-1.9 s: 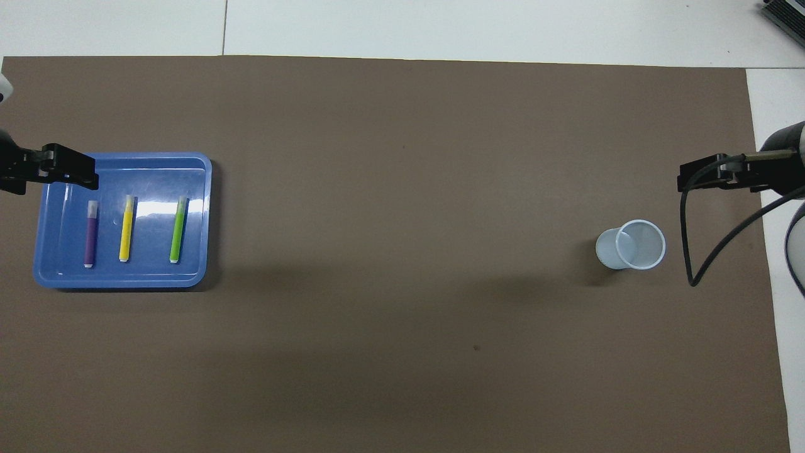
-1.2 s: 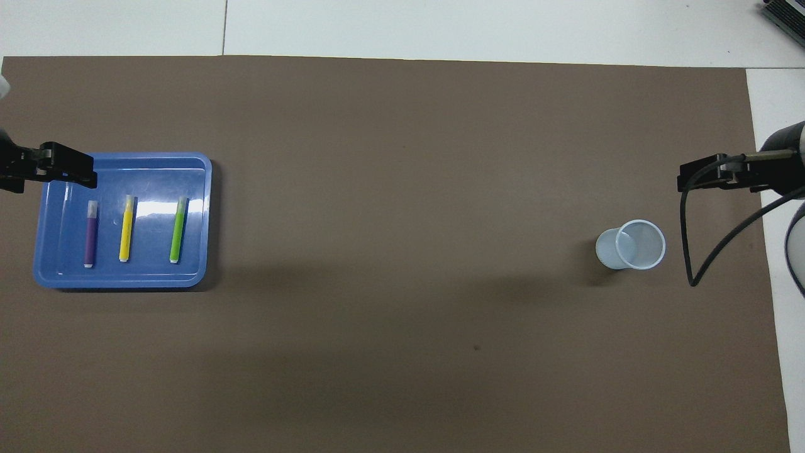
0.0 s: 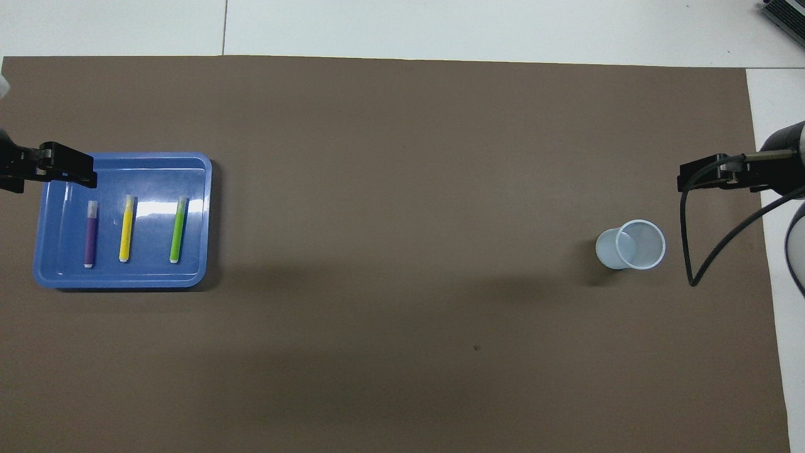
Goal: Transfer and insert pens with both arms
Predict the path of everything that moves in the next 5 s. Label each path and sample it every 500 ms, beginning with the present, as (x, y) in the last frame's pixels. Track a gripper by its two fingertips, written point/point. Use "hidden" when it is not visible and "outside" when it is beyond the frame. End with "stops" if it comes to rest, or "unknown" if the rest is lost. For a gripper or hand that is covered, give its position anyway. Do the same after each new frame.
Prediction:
robot's left gripper: (88, 179)/(19, 184) (85, 179)/(15, 185) (81, 175)/(11, 180) (81, 168)/(11, 174) (99, 176)/(34, 181) (122, 184)/(61, 189) (140, 191)/(84, 195) (155, 193)/(102, 197) (171, 194)/(121, 197) (184, 195)/(138, 196) (192, 196)/(150, 198)

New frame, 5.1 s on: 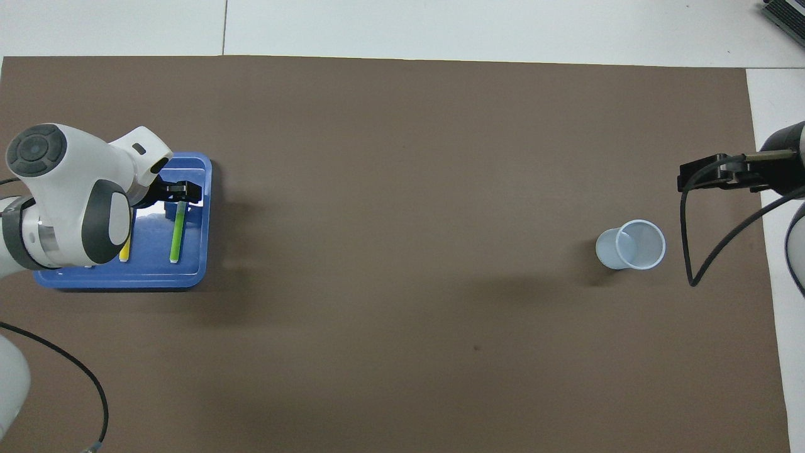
green pen: (179, 230) (179, 230) (179, 230) (179, 230) (179, 228) (177, 224) (169, 216) (157, 207) (148, 200) (163, 189) (196, 177)
robot's left gripper: (194, 197)/(153, 198) (200, 206)/(161, 205) (194, 206)/(171, 204) (187, 202)/(179, 202) (187, 201)/(180, 201) (186, 197)/(179, 197) (177, 187)/(169, 187) (158, 178)/(150, 180) (140, 168)/(132, 172) (140, 157)/(134, 166) (163, 156)/(160, 166)
robot's right gripper: (751, 184)/(682, 184) (751, 184)/(682, 184) (751, 184)/(683, 184) (751, 184)/(683, 184) (751, 184)/(683, 184) (751, 184)/(683, 184) (751, 184)/(683, 184) (751, 184)/(683, 184) (747, 187)/(679, 188) (720, 193)/(652, 198) (673, 202)/(610, 218)

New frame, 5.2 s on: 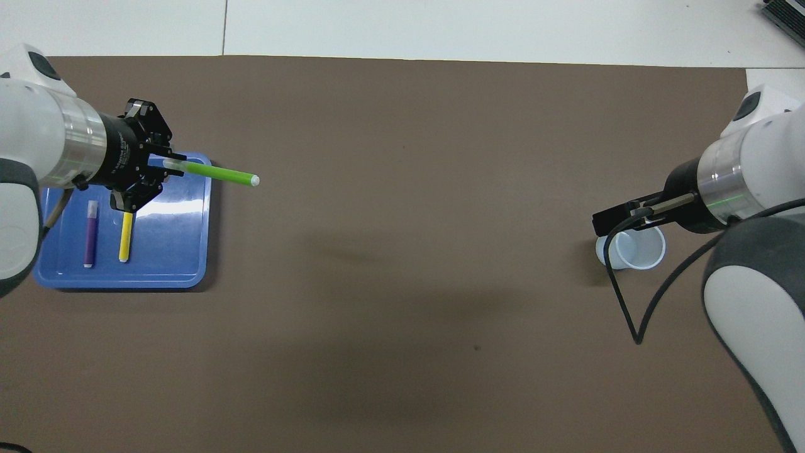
green pen: (211, 171) (256, 178) (280, 185) (284, 186) (286, 186) (287, 186) (286, 186) stops
robot's left gripper: (179, 158)/(177, 169) (220, 168)/(219, 179) (250, 178)/(249, 190) stops
robot's right gripper: (656, 212)/(596, 227) (596, 210)/(542, 215) (511, 212)/(467, 180) (423, 218)/(391, 167) (354, 223)/(329, 167) (334, 214)/(314, 156) (317, 213)/(299, 165) (317, 204)/(304, 168) (314, 194)/(306, 171) (314, 190)/(308, 172) (311, 188)/(307, 175)

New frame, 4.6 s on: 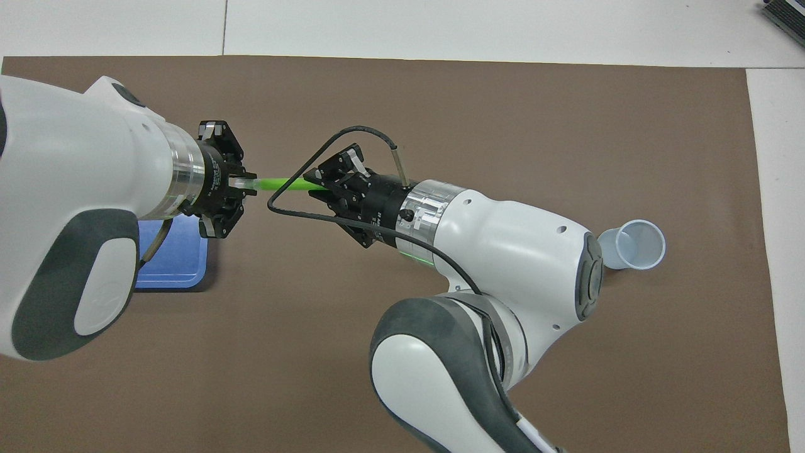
green pen: (282, 184) (280, 183) (280, 182) (281, 188) (304, 209) (386, 237) (505, 249) hidden hidden hidden hidden
robot's left gripper: (248, 178)/(248, 189) (247, 177)/(247, 189) (246, 177)/(246, 188) (245, 162)/(246, 205) (242, 157)/(234, 211) (212, 176)/(186, 216) (152, 199)/(114, 223) (112, 220)/(71, 235) (105, 218)/(67, 227) (112, 208)/(76, 216) (124, 204)/(90, 209)
robot's right gripper: (313, 188)/(308, 174) (311, 187)/(307, 175) (310, 186)/(306, 174) (309, 185)/(305, 173) (322, 202)/(315, 194) (405, 222)/(395, 220) (503, 232)/(494, 237) (611, 220)/(603, 228) (636, 216)/(630, 224) (643, 216)/(626, 237) (649, 200)/(614, 240)

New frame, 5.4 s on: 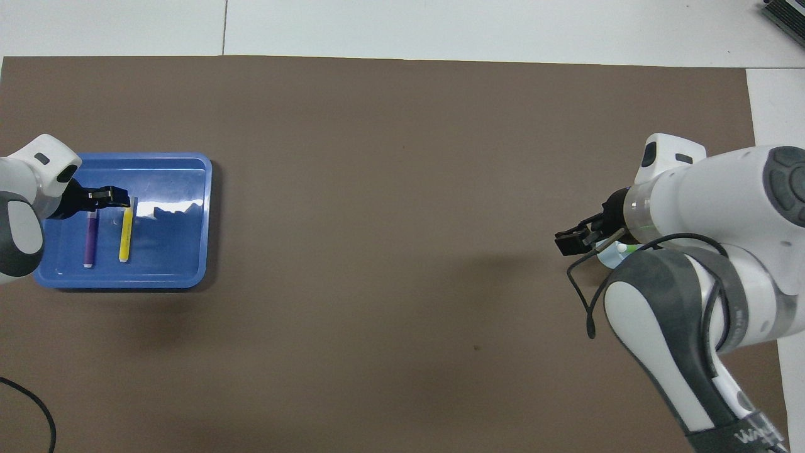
yellow pen: (127, 229) (127, 229) (127, 229) (127, 229) (126, 229) (125, 228) (120, 224) (112, 213) (114, 198) (133, 181) (168, 171)
robot's left gripper: (125, 200)/(92, 204) (133, 197)/(101, 201) (137, 196)/(106, 200) (140, 202)/(113, 205) (136, 205)/(117, 208) (131, 208)/(123, 209) (120, 198)/(112, 200) (112, 187)/(104, 190) (99, 173)/(92, 179) (105, 161)/(101, 171) (142, 159)/(142, 170)
robot's right gripper: (601, 210)/(558, 238) (526, 239)/(477, 243) (480, 246)/(431, 236) (469, 247)/(422, 232) (462, 248)/(416, 229) (458, 249)/(412, 227) (454, 248)/(410, 226) (451, 249)/(407, 225) (444, 248)/(400, 223) (435, 249)/(392, 221) (426, 249)/(386, 217)

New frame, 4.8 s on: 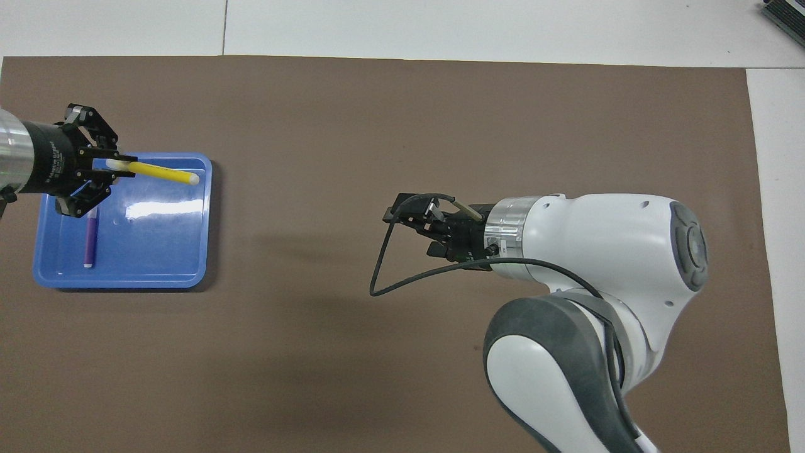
yellow pen: (153, 171) (195, 171) (235, 192) (249, 199) (249, 199) (250, 201) stops
robot's left gripper: (127, 158)/(126, 170) (168, 163)/(168, 174) (208, 183)/(207, 194) (220, 190)/(219, 201) (219, 190)/(219, 202) (220, 191)/(220, 203) (222, 192)/(221, 204) (220, 193)/(219, 204) (220, 193)/(219, 205) (224, 190)/(223, 214) (224, 178)/(221, 226)
robot's right gripper: (428, 248)/(388, 217) (409, 252)/(374, 214) (382, 237)/(349, 191) (339, 237)/(308, 190) (302, 230)/(272, 181) (287, 222)/(268, 193) (286, 216)/(273, 195) (286, 210)/(278, 197) stops

